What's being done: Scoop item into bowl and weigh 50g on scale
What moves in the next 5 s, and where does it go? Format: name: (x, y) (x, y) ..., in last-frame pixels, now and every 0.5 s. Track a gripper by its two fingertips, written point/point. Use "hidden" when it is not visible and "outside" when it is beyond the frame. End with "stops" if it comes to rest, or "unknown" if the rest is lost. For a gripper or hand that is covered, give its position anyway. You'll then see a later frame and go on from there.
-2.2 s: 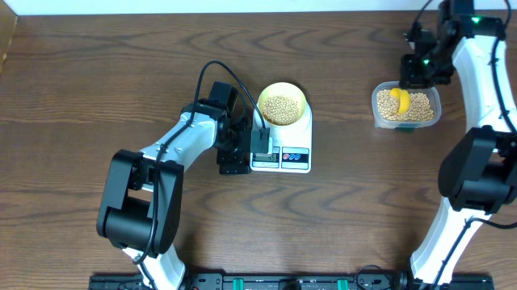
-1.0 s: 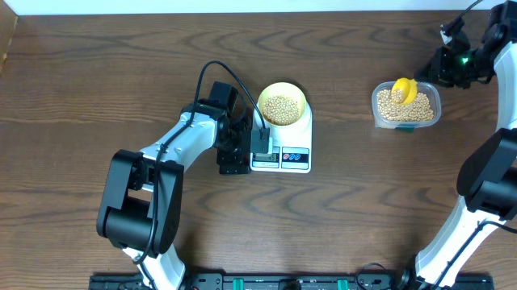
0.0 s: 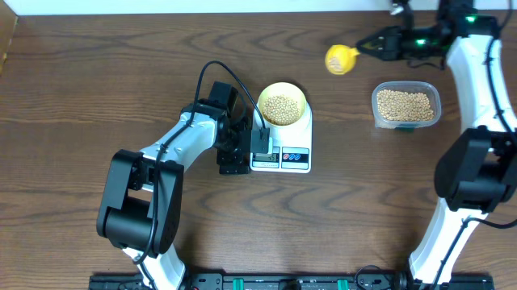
yellow measuring scoop: (346, 57) (300, 67) (294, 68) (288, 75) (281, 80) (282, 81) (286, 78) (287, 77) (287, 77) (287, 77) (293, 75)
robot's right gripper: (353, 46)/(353, 46) (308, 56)/(308, 56) (300, 59)/(300, 59) (291, 70)/(291, 70) (286, 74)/(286, 74) (285, 75)/(285, 75) (289, 73)/(289, 73) stops

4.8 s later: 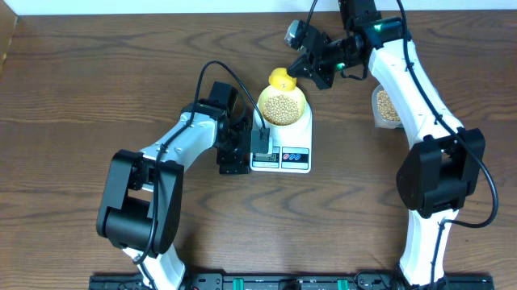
yellow measuring scoop: (287, 77) (302, 70) (316, 63) (359, 72) (403, 89) (407, 92) (400, 93) (397, 94) (409, 94) (414, 95) (414, 95)
robot's right gripper: (289, 73)/(289, 73) (289, 71)/(289, 71) (307, 57)/(307, 57) (390, 56)/(390, 56) (408, 78)/(408, 78) (409, 79)/(409, 79) (397, 80)/(397, 80) (394, 80)/(398, 80) (413, 78)/(429, 79) (410, 52)/(451, 53) (404, 43)/(442, 48)

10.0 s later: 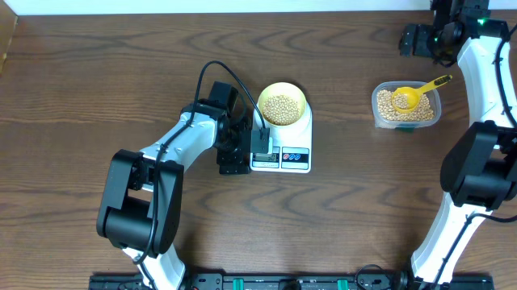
robot's right gripper: (401, 43)/(439, 47) (401, 43)/(439, 47) (401, 43)/(439, 47) (401, 43)/(439, 47) (401, 43)/(439, 48) (403, 46)/(441, 50) outside outside (428, 22)/(497, 11) (429, 21)/(498, 12) (413, 20)/(474, 14)

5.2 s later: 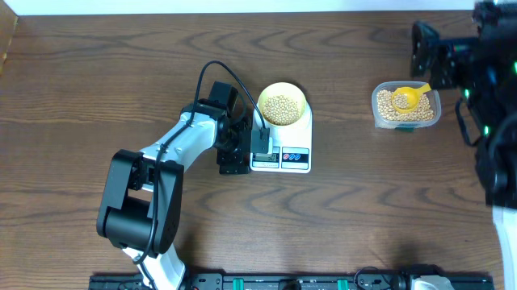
robot's right gripper: (416, 27)/(479, 21) (412, 64)/(473, 57) (411, 99)/(472, 89) (408, 126)/(469, 115) (408, 150)/(468, 140) (404, 162)/(462, 151) (398, 154)/(451, 147) (391, 160)/(436, 161) stops

